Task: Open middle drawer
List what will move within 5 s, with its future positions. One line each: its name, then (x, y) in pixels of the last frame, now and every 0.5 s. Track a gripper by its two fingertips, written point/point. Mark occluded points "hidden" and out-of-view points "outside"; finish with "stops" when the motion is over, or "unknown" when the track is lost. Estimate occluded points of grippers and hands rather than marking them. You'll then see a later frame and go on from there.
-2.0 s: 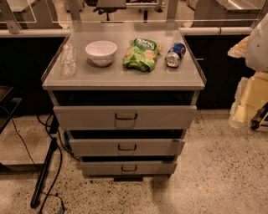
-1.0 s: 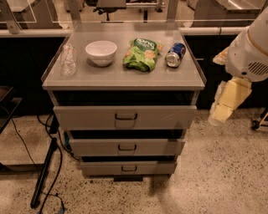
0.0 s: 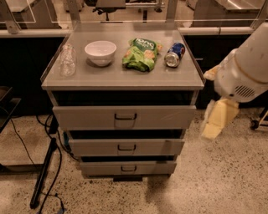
robot gripper: (205, 138)/(204, 76) (190, 154)/(189, 92) (186, 161)/(186, 98) (175, 171)/(177, 112) (165, 181)/(167, 126) (160, 183)/(164, 131) (149, 187)/(157, 143) (144, 183)/(152, 141) (141, 182)/(150, 141) (136, 182)/(145, 142) (134, 182)/(143, 142)

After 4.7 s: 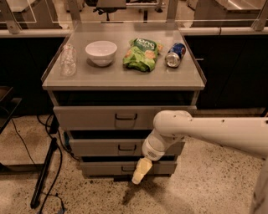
robot gripper: (135, 182)/(144, 143) (134, 181)/(143, 142) (132, 180)/(142, 142) (131, 178)/(142, 141) (130, 174)/(142, 138) (128, 172)/(140, 138) (126, 170)/(139, 137) (125, 168)/(138, 136) (124, 167)/(137, 135) (124, 168)/(137, 136) (124, 170)/(137, 137)

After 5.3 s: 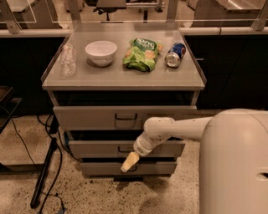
gray drawer with black handle: (126, 137) (126, 137) (126, 137) (126, 138) (126, 138) (126, 140) (126, 145) (126, 147) (126, 148) (126, 155) (126, 162)
robot gripper: (124, 171)/(137, 138) (124, 167)/(137, 135) (124, 164)/(137, 132) (124, 163)/(137, 131) (123, 168)/(137, 137) (124, 171)/(137, 141) (126, 176)/(139, 146) (126, 178)/(140, 148) (126, 180)/(140, 150) (129, 189)/(142, 159) (132, 199)/(145, 170)

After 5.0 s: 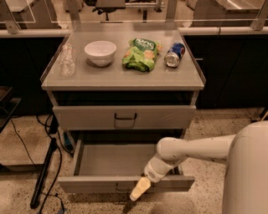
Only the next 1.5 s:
gray drawer with black handle: (126, 162) (126, 163) (126, 167) (126, 171)
robot gripper: (132, 199)/(145, 170) (133, 202)/(146, 171) (138, 210)/(151, 176) (141, 212)/(155, 181)

